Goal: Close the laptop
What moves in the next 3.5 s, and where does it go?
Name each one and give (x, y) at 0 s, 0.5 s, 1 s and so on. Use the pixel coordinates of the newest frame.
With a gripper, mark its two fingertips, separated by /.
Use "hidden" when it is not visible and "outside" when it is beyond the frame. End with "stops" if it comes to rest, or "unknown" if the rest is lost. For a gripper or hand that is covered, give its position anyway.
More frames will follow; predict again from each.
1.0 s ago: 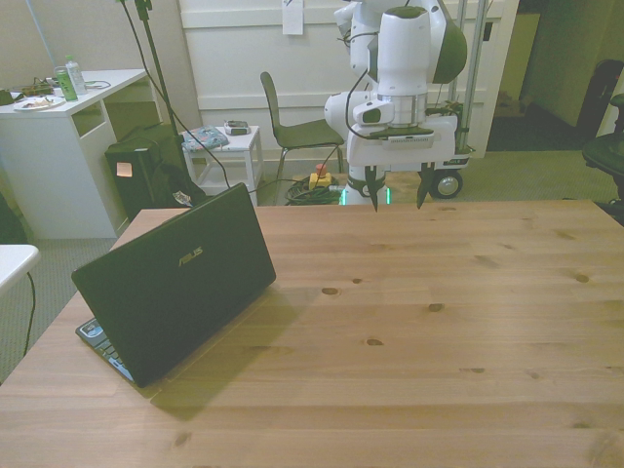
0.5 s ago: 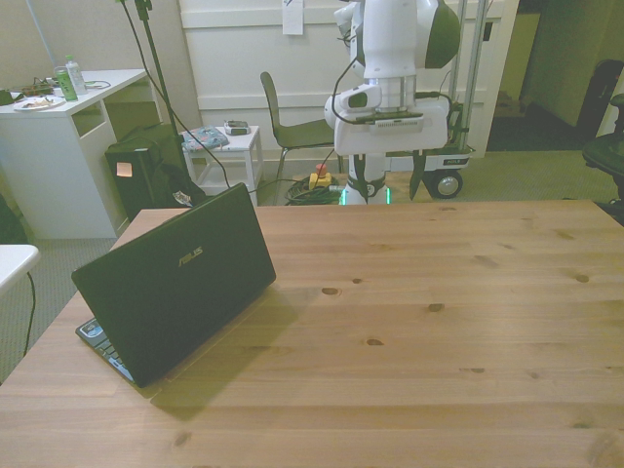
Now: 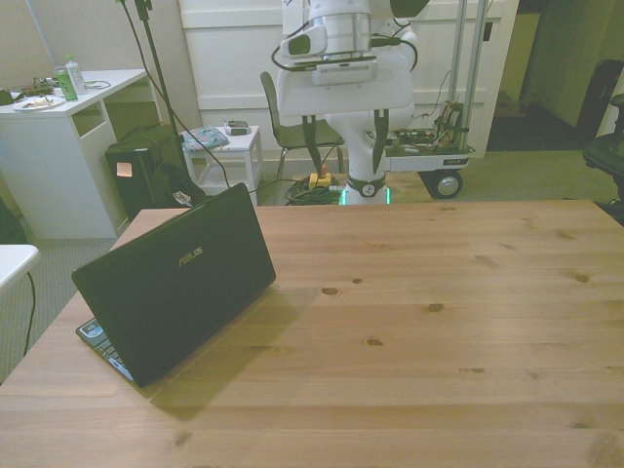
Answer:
black laptop: (174, 284) (174, 284) (174, 284) (174, 284) (174, 284) (174, 284) (171, 284) (168, 296)
gripper: (322, 179)/(371, 176) (258, 194)/(314, 190) (197, 216)/(252, 209) (209, 233)/(257, 221) (211, 220)/(243, 212) (206, 222)/(220, 218) (196, 220)/(197, 220) (158, 235)/(158, 235)

